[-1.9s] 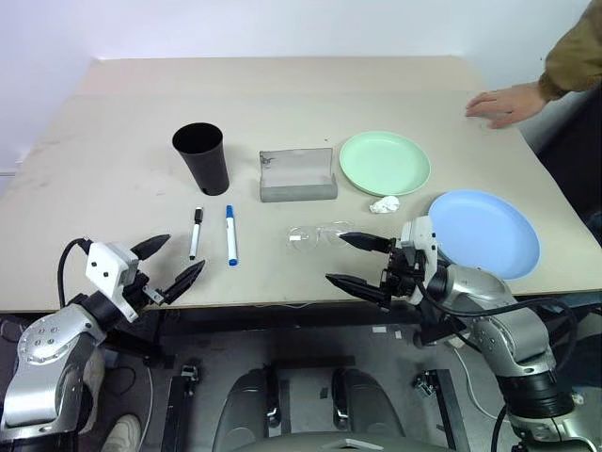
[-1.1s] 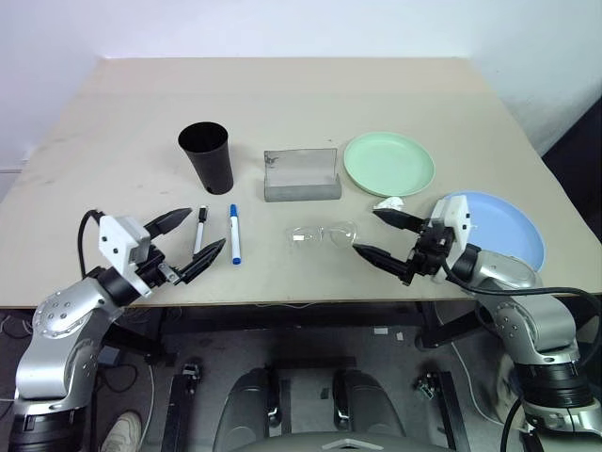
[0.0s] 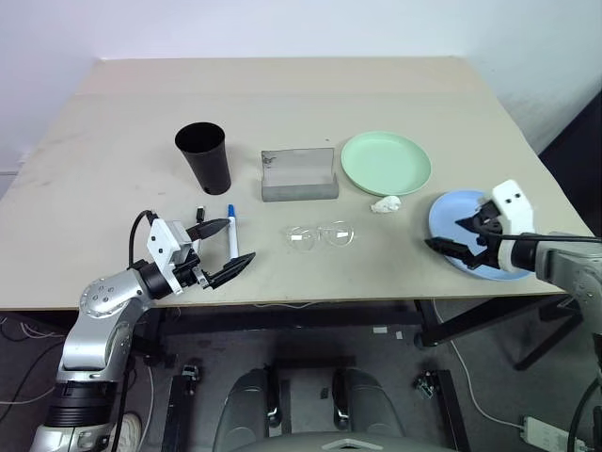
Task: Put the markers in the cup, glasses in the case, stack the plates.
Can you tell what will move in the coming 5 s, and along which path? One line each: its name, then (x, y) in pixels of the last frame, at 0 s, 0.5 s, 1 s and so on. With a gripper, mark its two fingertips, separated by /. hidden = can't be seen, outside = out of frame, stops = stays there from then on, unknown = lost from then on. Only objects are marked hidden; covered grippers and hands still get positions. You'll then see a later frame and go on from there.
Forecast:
blue plate: (484, 234) (485, 234) (482, 226) (507, 136) (451, 117) (391, 139) (368, 148) stops
crumpled white tissue: (386, 204) (387, 204) (385, 202) (375, 196) (372, 194) (370, 193) stops
clear eyeglasses: (320, 235) (321, 235) (321, 230) (311, 228) (309, 227) stops
gray glasses case: (299, 175) (301, 175) (301, 172) (289, 171) (286, 170) stops
left gripper: (230, 220)/(256, 253) (232, 217)/(257, 250) (231, 218)/(256, 250) (233, 215)/(257, 247) (225, 213)/(251, 245) (219, 218)/(247, 250) (215, 218)/(244, 249) (216, 216)/(245, 248) stops
right gripper: (455, 221)/(425, 241) (453, 232)/(430, 253) (453, 231)/(445, 244) (483, 142)/(475, 155) (428, 130)/(421, 142) (369, 151)/(363, 163) (353, 155)/(343, 169) (371, 144)/(351, 162) (389, 174)/(365, 193) (387, 185)/(361, 199) (378, 186)/(350, 201)

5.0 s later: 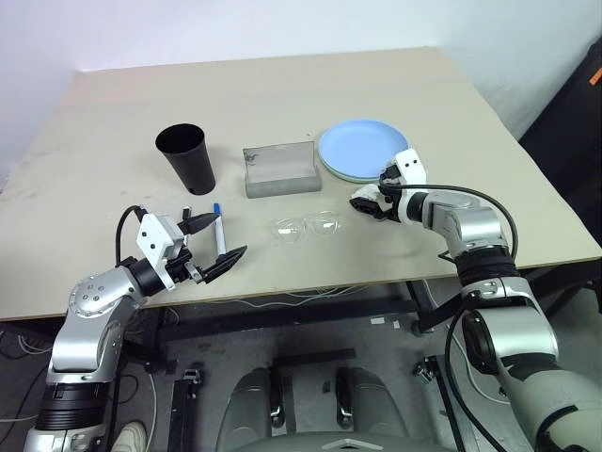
blue plate: (363, 149) (364, 149) (362, 149) (358, 148) (353, 147) stops
crumpled white tissue: (367, 193) (368, 190) (358, 140) (371, 149) (371, 151) (371, 151) (371, 151) (369, 151) (369, 151) (368, 151) hidden
clear eyeglasses: (306, 226) (306, 226) (306, 226) (302, 225) (299, 225) (298, 225) (298, 225) (297, 225) (299, 225) (296, 224) (278, 194)
left gripper: (219, 215)/(247, 246) (218, 213)/(246, 245) (217, 211)/(246, 242) (217, 212)/(246, 244) (215, 212)/(244, 243) (206, 214)/(235, 244) (195, 218)/(225, 246) (199, 220)/(229, 249) stops
right gripper: (378, 186)/(350, 201) (370, 187)/(357, 193) (360, 138)/(347, 144) (376, 139)/(356, 149) (363, 126)/(336, 142) (325, 159)/(309, 185) (283, 204)/(282, 242) (287, 199)/(285, 236) (292, 205)/(292, 232) (293, 211)/(293, 221) (281, 178)/(283, 184)

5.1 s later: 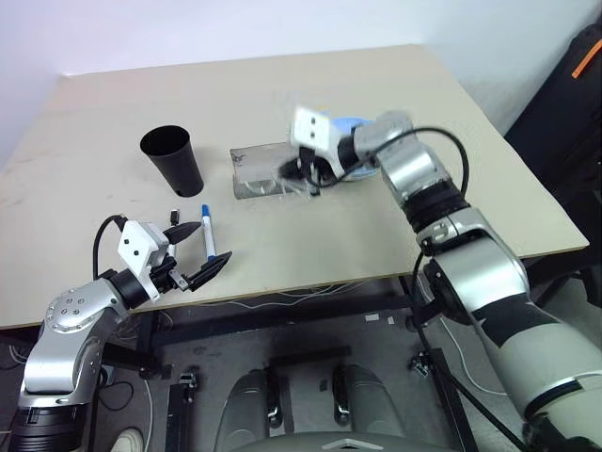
clear eyeglasses: (274, 186) (248, 121) (248, 143) (260, 147) (269, 159) (269, 162) (274, 170) stops
left gripper: (201, 223)/(232, 252) (205, 221)/(235, 250) (199, 224)/(230, 253) (196, 225)/(229, 253) (194, 224)/(228, 252) (192, 225)/(226, 252) (190, 226)/(225, 252) (190, 224)/(225, 250) stops
right gripper: (278, 169)/(280, 175) (251, 118)/(251, 124) (251, 144)/(249, 149) (264, 149)/(260, 154) (273, 154)/(269, 161) (273, 155)/(269, 163) (278, 165)/(274, 171) (278, 157)/(266, 180) (277, 160)/(262, 191) (278, 166)/(262, 196) (276, 166)/(262, 197)

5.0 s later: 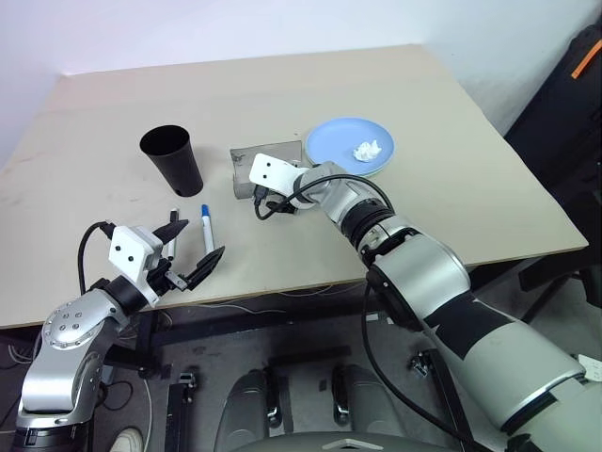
left gripper: (188, 220)/(225, 246) (183, 219)/(221, 245) (180, 222)/(218, 247) (180, 218)/(219, 245) (184, 201)/(222, 227) (187, 199)/(224, 223) (185, 199)/(222, 222) (181, 195)/(218, 219) (178, 188)/(216, 213) (178, 193)/(215, 217) (178, 195)/(215, 218)
right gripper: (276, 166)/(262, 197) (277, 163)/(263, 195) (274, 167)/(263, 185) (275, 164)/(263, 185) (281, 151)/(270, 170) (315, 156)/(301, 174) (310, 161)/(295, 174) (312, 198)/(303, 217) (310, 215)/(305, 236) stops

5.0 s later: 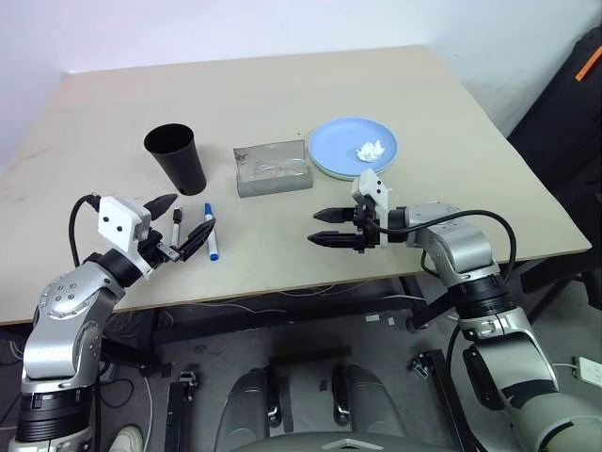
left gripper: (178, 195)/(215, 218) (174, 192)/(212, 216) (172, 190)/(210, 214) (169, 192)/(208, 214) (169, 185)/(209, 206) (193, 185)/(230, 199) (217, 184)/(250, 196) (238, 183)/(269, 194) stops
right gripper: (313, 216)/(308, 237) (313, 210)/(303, 242) (311, 207)/(300, 240) (312, 203)/(300, 233) (317, 197)/(303, 224) (330, 182)/(309, 201) (328, 180)/(306, 196) (325, 176)/(303, 191) (323, 174)/(299, 189) (321, 178)/(296, 192) (316, 178)/(291, 192)

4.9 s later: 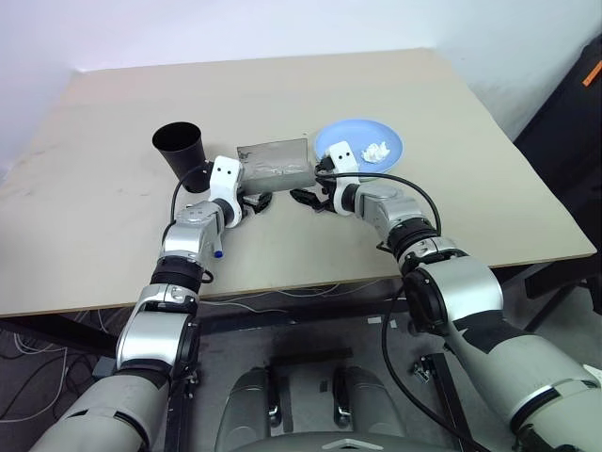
clear eyeglasses: (279, 168) (281, 170) (278, 184) (281, 189) (287, 206) (284, 217) stops
gray glasses case: (276, 168) (278, 170) (277, 183) (280, 191) (282, 210) (279, 218) stops
left gripper: (242, 181)/(272, 193) (245, 189)/(275, 202) (237, 195)/(267, 211) (241, 207)/(270, 226) (236, 217)/(267, 236) (234, 232)/(262, 253) (230, 235)/(258, 257) (192, 229)/(217, 255) (197, 244)/(217, 281) (201, 250)/(221, 289) (209, 252)/(227, 291)
right gripper: (315, 178)/(290, 192) (321, 177)/(295, 190) (319, 200)/(304, 222) (326, 197)/(311, 222) (324, 232)/(316, 263) (328, 241)/(324, 274) (337, 229)/(331, 262) (340, 186)/(333, 224) (287, 185)/(279, 219) (286, 200)/(275, 230) (290, 202)/(282, 228)

